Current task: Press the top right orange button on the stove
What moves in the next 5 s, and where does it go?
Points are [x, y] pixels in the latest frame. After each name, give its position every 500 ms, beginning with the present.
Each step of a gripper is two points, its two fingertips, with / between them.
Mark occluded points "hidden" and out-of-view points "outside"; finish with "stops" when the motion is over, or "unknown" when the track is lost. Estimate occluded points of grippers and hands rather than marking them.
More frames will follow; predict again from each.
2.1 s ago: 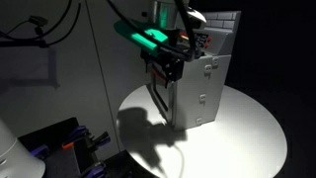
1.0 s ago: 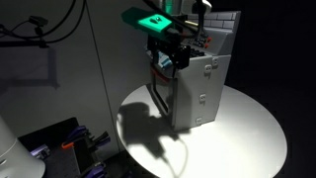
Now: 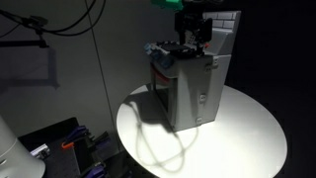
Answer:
black robot gripper: [182, 44]/[199, 53] [190, 42]/[207, 48] [197, 40]/[213, 44] [198, 39]/[214, 43] [199, 40]/[214, 44] [199, 41]/[214, 45] [201, 42]/[215, 46] [203, 42]/[215, 46] [204, 42]/[216, 46] stops

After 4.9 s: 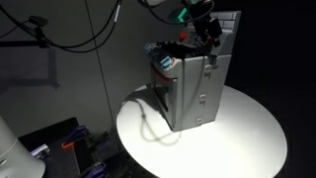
black robot gripper: [205, 42]/[217, 46] [206, 41]/[218, 45] [206, 40]/[218, 44] [208, 41]/[220, 44] [209, 41]/[221, 44] [209, 41]/[222, 44] [208, 40]/[221, 44] [201, 39]/[213, 43] [183, 39]/[196, 43] [163, 32]/[179, 35] [149, 22]/[167, 23]

